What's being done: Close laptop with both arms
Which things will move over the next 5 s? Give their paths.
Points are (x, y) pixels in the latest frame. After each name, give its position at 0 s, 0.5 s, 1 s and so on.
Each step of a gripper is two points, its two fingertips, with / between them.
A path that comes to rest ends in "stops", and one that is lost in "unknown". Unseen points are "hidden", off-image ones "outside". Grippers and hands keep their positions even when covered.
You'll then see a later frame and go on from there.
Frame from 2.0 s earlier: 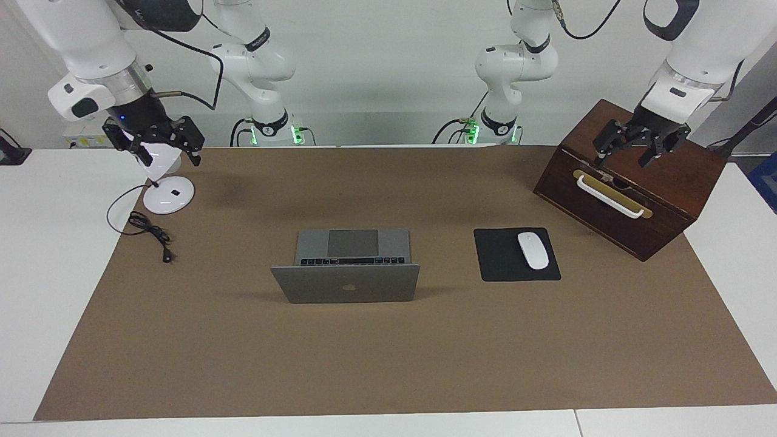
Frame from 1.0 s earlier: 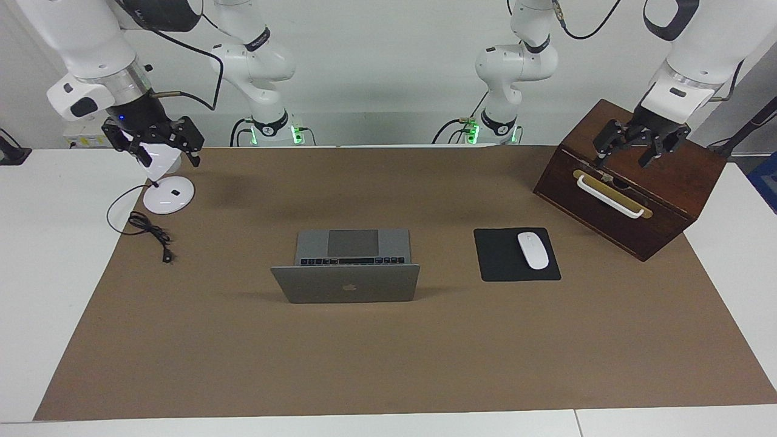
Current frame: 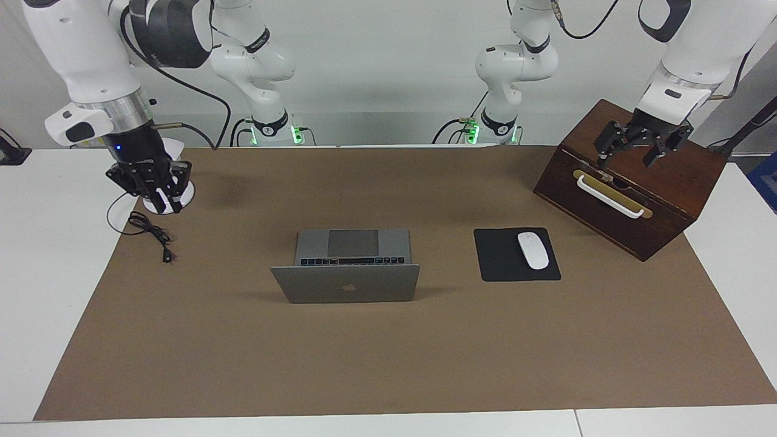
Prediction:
robot's left gripper: (604, 164)/(646, 162) (613, 168)/(634, 167) (615, 187)/(616, 187) (550, 204)/(550, 204) (488, 207)/(488, 207) (436, 214)/(436, 214) (416, 228)/(416, 229) (404, 239)/(404, 239) stops
robot's right gripper: (162, 208)/(179, 208) (193, 263)/(194, 263) (245, 303)/(245, 303) (328, 298)/(328, 298) (343, 294)/(343, 294) (339, 300)/(339, 300) (329, 293)/(329, 293) (326, 291)/(326, 291) (330, 286)/(330, 286) (332, 277)/(333, 277) (335, 265)/(335, 265)

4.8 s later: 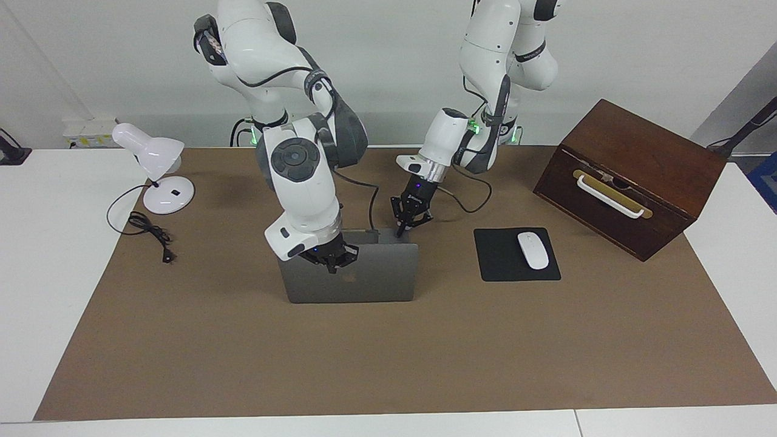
robot's right gripper: (333, 271)/(333, 271) (338, 247)/(339, 247) (337, 233)/(338, 233) (337, 234)/(337, 234) (335, 235)/(336, 235) (335, 239)/(336, 239) (336, 242)/(336, 242) (337, 244)/(337, 244) (337, 244)/(337, 244) (322, 271)/(325, 272) (211, 276)/(232, 274)

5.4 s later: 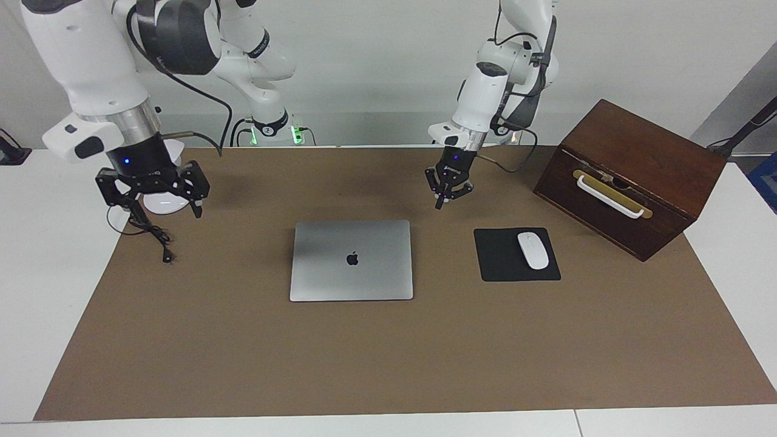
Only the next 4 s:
robot's left gripper: (439, 208)/(439, 208) (473, 175)/(473, 176) (506, 160)/(525, 165) (555, 157)/(594, 161) (588, 148)/(627, 150) (601, 149)/(642, 150) (599, 162)/(640, 162) stops
robot's right gripper: (144, 218)/(197, 214) (133, 181)/(184, 181) (142, 185)/(190, 185) (144, 195)/(192, 195) (145, 198)/(191, 199) (148, 193)/(194, 194) (150, 176)/(195, 176) stops

